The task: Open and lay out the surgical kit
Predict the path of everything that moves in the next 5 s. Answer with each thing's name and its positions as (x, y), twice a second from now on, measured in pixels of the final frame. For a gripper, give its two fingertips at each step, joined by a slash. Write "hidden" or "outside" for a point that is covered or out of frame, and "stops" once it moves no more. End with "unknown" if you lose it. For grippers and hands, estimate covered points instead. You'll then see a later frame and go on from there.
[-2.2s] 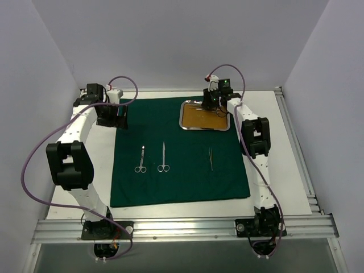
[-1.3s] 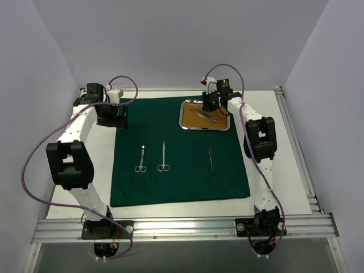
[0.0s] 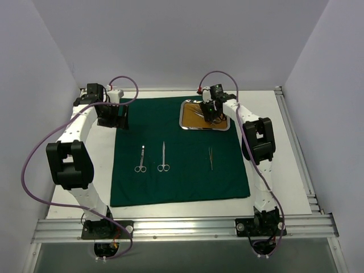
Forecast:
right gripper: (205, 121)/(209, 118) (206, 120)/(209, 117) (207, 120)/(210, 117) (207, 121)/(210, 118) (202, 122)/(206, 119) (201, 122)/(206, 119) (203, 121)/(206, 118) (203, 121)/(207, 119) (204, 123)/(207, 121) (204, 125)/(207, 124) (204, 127)/(207, 126)

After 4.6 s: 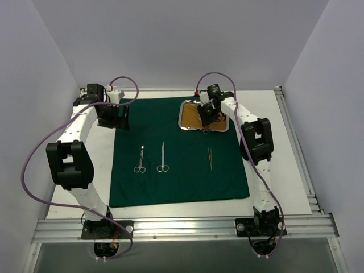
steel ring-handled forceps: (206, 124) (206, 124) (205, 122) (195, 125) (178, 147) (178, 154) (161, 156) (154, 158) (158, 159) (172, 158) (176, 158)
right gripper: (204, 126)/(207, 125) (204, 127)/(207, 126) (203, 125)/(206, 124) (193, 128)/(196, 128) (176, 151)/(180, 151) (175, 158)/(179, 158) (159, 161)/(163, 161) (152, 164)/(156, 164) (156, 164)/(160, 164) (170, 163)/(174, 163) (174, 163)/(178, 163)

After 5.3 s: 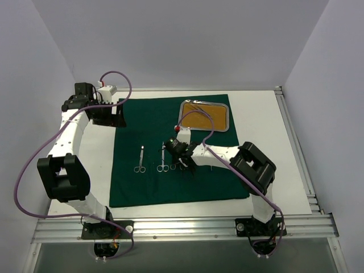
right gripper: (175, 163)/(179, 163) (174, 162)/(180, 162) (167, 160)/(175, 160) (161, 160)/(167, 160) (160, 162)/(165, 162) (158, 163)/(162, 163) (157, 163)/(161, 163) (158, 164)/(162, 164) (160, 165)/(164, 165) stops

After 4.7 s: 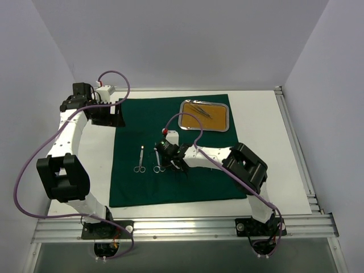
steel ring-handled forceps: (179, 159) (179, 159) (179, 159) (179, 159) (179, 159) (179, 159) (176, 160) (172, 161) (171, 161) stops
right gripper: (163, 166)/(167, 166) (161, 166)/(165, 166) (160, 166)/(164, 166) (158, 165)/(162, 165) (169, 155)/(175, 155) (174, 155)/(181, 155) (173, 158)/(179, 159) (170, 159)/(176, 160) (169, 160)/(174, 160) (166, 158)/(172, 158) (165, 155)/(172, 156)

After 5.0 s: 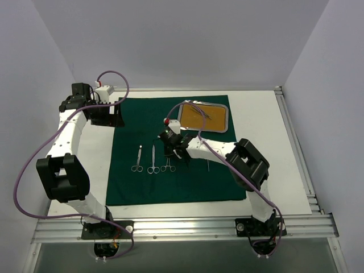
long steel tweezers: (199, 113) (199, 113) (199, 113) (200, 113) (201, 112) (202, 112) (199, 110) (205, 127) (218, 150) (219, 158) (219, 159)
left gripper: (111, 126)/(123, 127) (109, 124)/(121, 125) (108, 123)/(120, 124) (108, 123)/(120, 125) (108, 123)/(120, 125) (109, 123)/(120, 125) (109, 123)/(121, 124) (115, 125)/(127, 127) (122, 128)/(134, 130) stops
right gripper: (165, 155)/(172, 156) (184, 124)/(191, 123) (197, 112)/(202, 110) (199, 114)/(203, 111) (200, 115)/(203, 112) (200, 115)/(204, 113) (200, 117)/(203, 115) (206, 135)/(209, 134) (216, 156)/(219, 156) (218, 164)/(221, 164) (217, 166)/(221, 166)

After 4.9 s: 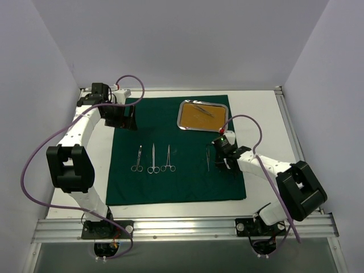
slim steel tweezers: (204, 111) (204, 111) (204, 111) (204, 111) (204, 111) (204, 111) (204, 115) (204, 119) stops
right gripper: (217, 165)/(221, 165) (216, 166)/(221, 166) (209, 141)/(214, 140) (202, 116)/(207, 114) (202, 109)/(207, 107) (201, 112)/(206, 110) (202, 116)/(206, 114) (202, 120)/(207, 118) stops

